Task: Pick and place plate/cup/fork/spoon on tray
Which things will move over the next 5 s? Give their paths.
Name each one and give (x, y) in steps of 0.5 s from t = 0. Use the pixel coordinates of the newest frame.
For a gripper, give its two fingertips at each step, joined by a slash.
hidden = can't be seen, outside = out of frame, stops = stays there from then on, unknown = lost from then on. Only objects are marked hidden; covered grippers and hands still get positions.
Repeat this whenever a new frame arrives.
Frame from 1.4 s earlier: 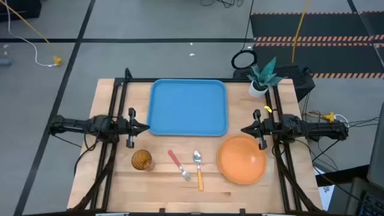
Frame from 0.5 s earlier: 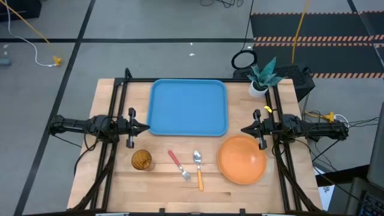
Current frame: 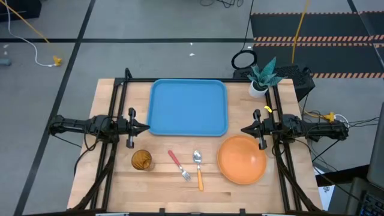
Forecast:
robot's left gripper: (150, 128)/(150, 129) (150, 128)/(150, 129) (150, 128)/(150, 129) (150, 127)/(150, 128) (143, 125)/(143, 126) (135, 120)/(135, 121) (134, 120)/(134, 120) (139, 129)/(139, 129) (143, 154)/(143, 154) (142, 168)/(140, 172) (142, 174)/(139, 181)
robot's right gripper: (240, 132)/(240, 132) (240, 132)/(240, 132) (240, 132)/(240, 132) (240, 132)/(240, 132) (240, 132)/(240, 132) (241, 132)/(241, 132) (241, 131)/(241, 131) (241, 130)/(241, 130) (241, 127)/(241, 127) (239, 125)/(239, 125) (235, 125)/(235, 125)

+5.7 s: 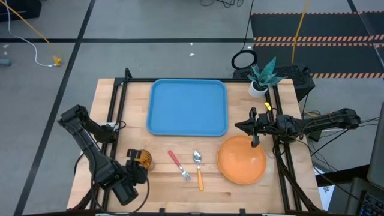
amber plastic cup: (143, 161) (143, 161) (143, 161) (147, 157) (154, 145) (161, 124) (161, 97) (156, 79) (158, 74) stops
robot's left gripper: (141, 168)/(139, 174) (141, 167)/(140, 172) (142, 166)/(141, 171) (144, 164)/(144, 165) (148, 153)/(148, 153) (154, 131)/(153, 132) (154, 101)/(154, 101) (151, 85)/(151, 85) (156, 79)/(156, 80) (158, 80)/(158, 80) (159, 81)/(159, 81)

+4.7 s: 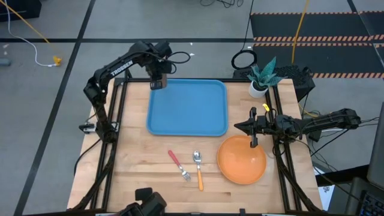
robot's left gripper: (158, 79)/(158, 80) (159, 83)/(159, 83) (160, 83)/(160, 83) (159, 81)/(160, 84) (156, 75)/(157, 81) (157, 80)/(159, 87) (164, 106)/(164, 114) (168, 124)/(169, 133) (177, 138)/(177, 147) (183, 144)/(184, 152) (185, 144)/(187, 153)
robot's right gripper: (234, 125)/(234, 125) (234, 125)/(234, 125) (234, 125)/(234, 125) (234, 125)/(234, 125) (235, 125)/(235, 125) (235, 127)/(235, 127) (233, 135)/(233, 135) (230, 159)/(230, 159) (237, 185)/(237, 181) (245, 187)/(245, 180) (243, 185)/(243, 179)

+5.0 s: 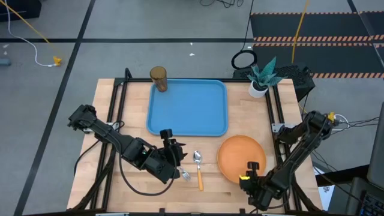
orange plate: (242, 160) (242, 160) (243, 158) (246, 158) (245, 155) (235, 145) (220, 130) (203, 114) (192, 104) (186, 100) (183, 104)
robot's left gripper: (185, 144)/(187, 153) (186, 144)/(187, 153) (186, 144)/(187, 152) (186, 144)/(187, 152) (185, 146)/(186, 154) (185, 147)/(186, 155) (183, 148)/(184, 156) (172, 136)/(174, 143) (165, 124)/(169, 131) (158, 113)/(163, 120) (159, 112)/(163, 119)
robot's right gripper: (243, 185)/(243, 179) (244, 183)/(244, 180) (244, 182)/(244, 181) (246, 181)/(246, 181) (248, 176)/(248, 176) (238, 167)/(238, 167) (224, 152)/(224, 152) (209, 136)/(209, 136) (201, 122)/(201, 122) (192, 120)/(192, 120) (191, 123)/(191, 123)

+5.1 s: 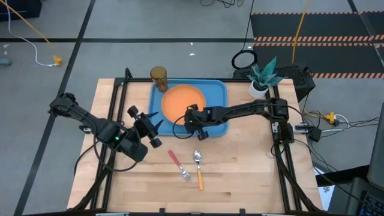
robot's left gripper: (159, 112)/(163, 119) (162, 114)/(166, 121) (163, 114)/(167, 121) (163, 115)/(167, 122) (167, 119)/(171, 127) (176, 140)/(178, 149) (187, 163)/(186, 172) (181, 171)/(179, 179) (181, 170)/(179, 177) (183, 164)/(180, 170) (182, 165)/(180, 169)
robot's right gripper: (190, 123)/(190, 123) (189, 124)/(189, 124) (188, 123)/(188, 123) (188, 123)/(187, 121) (189, 127)/(189, 124) (205, 147)/(205, 144) (217, 147)/(217, 143) (211, 152)/(211, 148) (210, 152)/(211, 148) (209, 153)/(210, 150) (210, 155)/(210, 152)

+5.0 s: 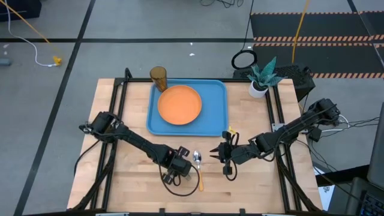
fork with pink handle: (179, 166) hidden hidden (193, 152) (200, 147) (213, 144) (219, 144) (221, 147) (222, 150) (220, 153) (217, 156)
robot's left gripper: (182, 165)/(180, 169) (182, 166)/(182, 166) (183, 167)/(183, 167) (187, 157)/(187, 157) (198, 146)/(198, 146) (216, 145)/(216, 145) (221, 146)/(221, 146) (220, 144)/(220, 147) (217, 152)/(216, 159) (217, 152)/(216, 159) (218, 156)/(216, 162)
robot's right gripper: (210, 155)/(210, 152) (210, 154)/(210, 150) (211, 152)/(210, 149) (215, 145)/(216, 141) (210, 146)/(211, 140) (210, 147)/(210, 139) (210, 147)/(210, 142) (210, 147)/(210, 146) (211, 159)/(211, 158) (209, 165)/(209, 164) (205, 166)/(205, 165)

